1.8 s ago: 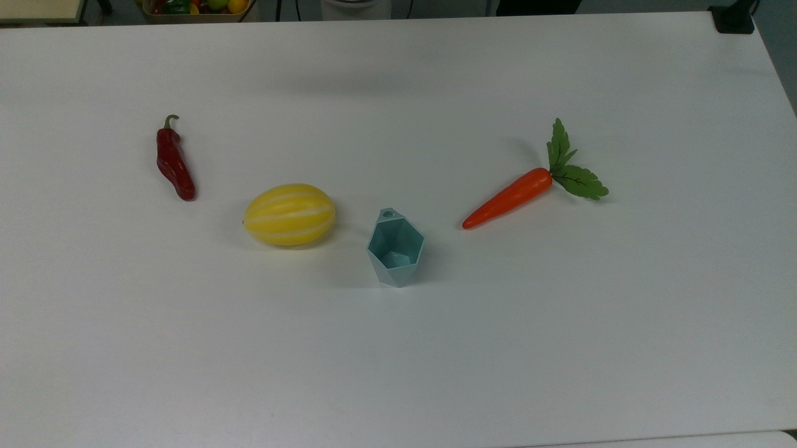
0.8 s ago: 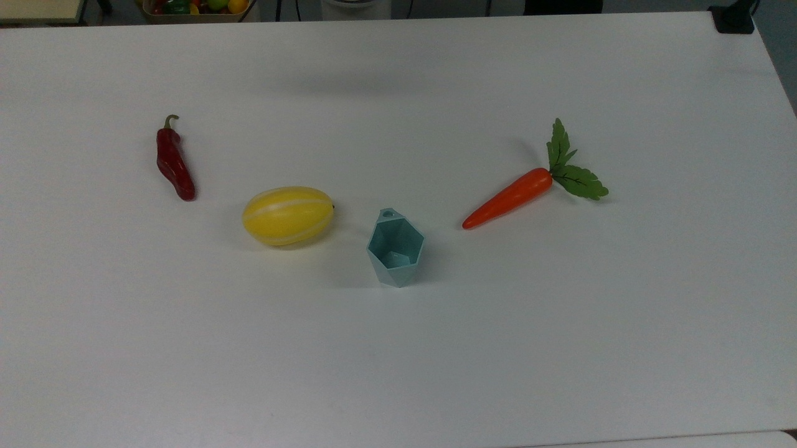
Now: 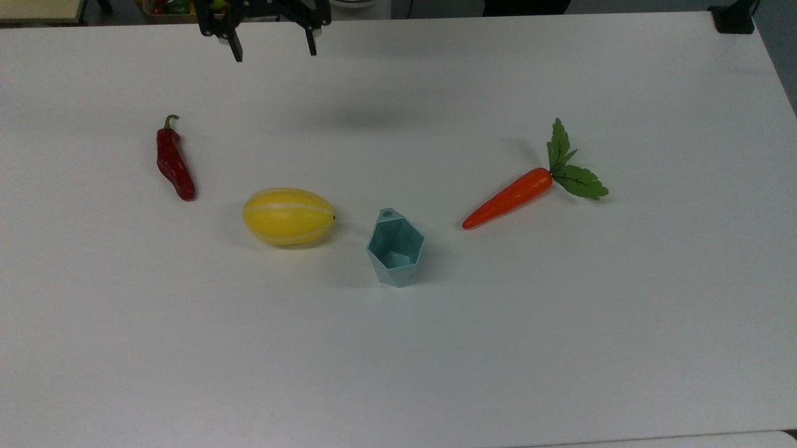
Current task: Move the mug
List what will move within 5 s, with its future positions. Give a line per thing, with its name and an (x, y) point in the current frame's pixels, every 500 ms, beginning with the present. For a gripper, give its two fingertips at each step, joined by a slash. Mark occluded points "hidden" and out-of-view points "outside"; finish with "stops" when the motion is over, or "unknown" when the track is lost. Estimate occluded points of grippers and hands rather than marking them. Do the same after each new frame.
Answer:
teal hexagonal mug: (396, 249) (396, 249) (396, 249) (396, 249) (396, 249) (396, 249) (396, 249) (395, 249) (389, 253) (387, 254) (379, 240)
gripper: (240, 57)/(308, 52) (280, 114)/(345, 110) (313, 156)/(375, 152) (338, 187)/(392, 182) (354, 207)/(402, 203) (358, 216)/(409, 211) (360, 223)/(408, 219) (370, 226)/(398, 224) (373, 230)/(396, 229) (377, 231)/(392, 230) (374, 226)/(389, 225)

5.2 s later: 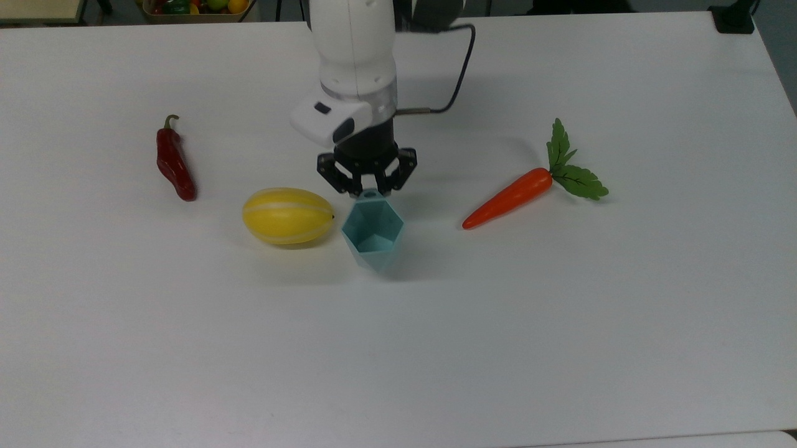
teal hexagonal mug: (372, 230) (338, 161) (321, 95) (327, 67) (331, 82) (329, 108) stops
gripper: (365, 211)/(381, 210) (332, 135)/(348, 134) (314, 70)/(331, 69) (315, 42)/(330, 40) (321, 63)/(335, 61) (320, 89)/(333, 87) (319, 89)/(334, 88) (302, 84)/(349, 80) (288, 33)/(346, 30) outside outside

